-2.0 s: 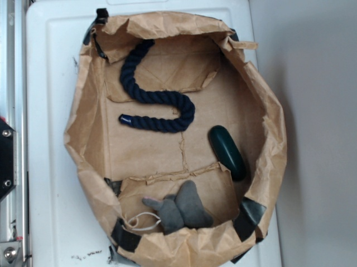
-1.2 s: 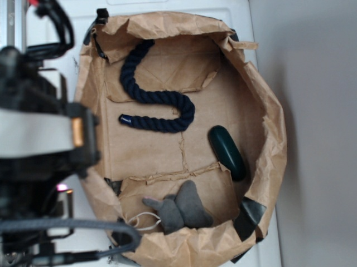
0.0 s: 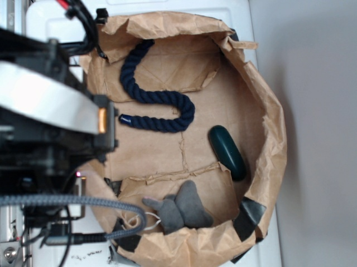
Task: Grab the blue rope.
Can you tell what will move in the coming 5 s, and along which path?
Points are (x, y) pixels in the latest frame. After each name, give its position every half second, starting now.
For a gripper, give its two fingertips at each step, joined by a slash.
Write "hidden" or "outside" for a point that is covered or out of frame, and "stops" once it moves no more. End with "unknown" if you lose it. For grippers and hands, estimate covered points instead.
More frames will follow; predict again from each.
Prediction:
blue rope: (155, 97) (155, 97) (155, 97) (155, 97) (155, 97) (155, 97) (155, 97) (155, 97) (155, 97) (161, 98) (167, 99)
black robot gripper: (80, 176)/(78, 89) (113, 167)/(116, 87) (144, 155)/(148, 81) (154, 147)/(159, 78) (151, 142)/(158, 76) (147, 137)/(157, 74) (138, 126)/(153, 67) (135, 121)/(155, 65) (144, 111)/(162, 65) (157, 113)/(175, 67) (171, 114)/(188, 69)

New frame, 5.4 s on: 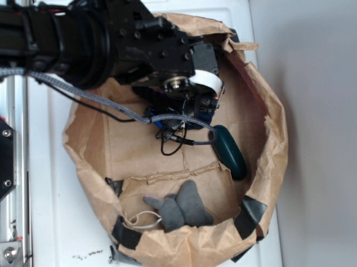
blue rope: (172, 100) (159, 114) (146, 128) (141, 134) stops
black robot gripper: (182, 116)/(199, 71) (154, 119)/(170, 79) (127, 122)/(140, 87) (115, 126)/(129, 88) (114, 131)/(130, 86) (120, 138)/(136, 90) (122, 141)/(138, 96) (122, 142)/(138, 98) (150, 135)/(177, 89) (142, 121)/(181, 91) (106, 123)/(143, 98)

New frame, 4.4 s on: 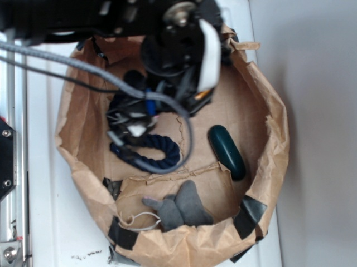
black robot gripper: (150, 120)/(189, 89) (113, 123)/(150, 97) (94, 135)/(132, 113) (87, 152)/(122, 130) (90, 157)/(124, 135) (107, 146)/(146, 121) (129, 133)/(167, 106) (137, 121)/(171, 95) (128, 114)/(161, 89) (120, 113)/(154, 89) (114, 112)/(149, 91)

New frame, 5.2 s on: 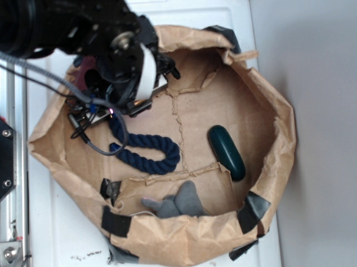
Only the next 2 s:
blue rope: (141, 134) (147, 136) (150, 137) (153, 138) (157, 140)
black robot gripper: (112, 112)/(147, 92) (117, 121)/(148, 103) (121, 123)/(147, 108) (127, 123)/(144, 113) (133, 123)/(144, 116)

